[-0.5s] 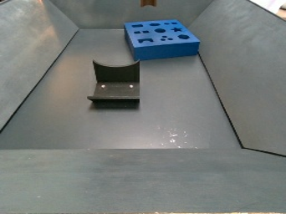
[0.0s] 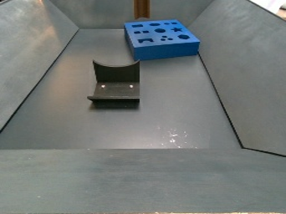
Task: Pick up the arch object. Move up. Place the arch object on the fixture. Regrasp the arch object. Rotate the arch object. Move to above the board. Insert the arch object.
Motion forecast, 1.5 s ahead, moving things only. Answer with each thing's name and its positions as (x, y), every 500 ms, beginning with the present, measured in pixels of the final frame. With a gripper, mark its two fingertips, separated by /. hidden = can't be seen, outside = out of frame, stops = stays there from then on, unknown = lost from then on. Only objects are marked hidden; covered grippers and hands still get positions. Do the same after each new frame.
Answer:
brown arch peg: (142, 9) (143, 13) (144, 18) (146, 20)
gripper: outside outside outside (137, 4)/(149, 3)

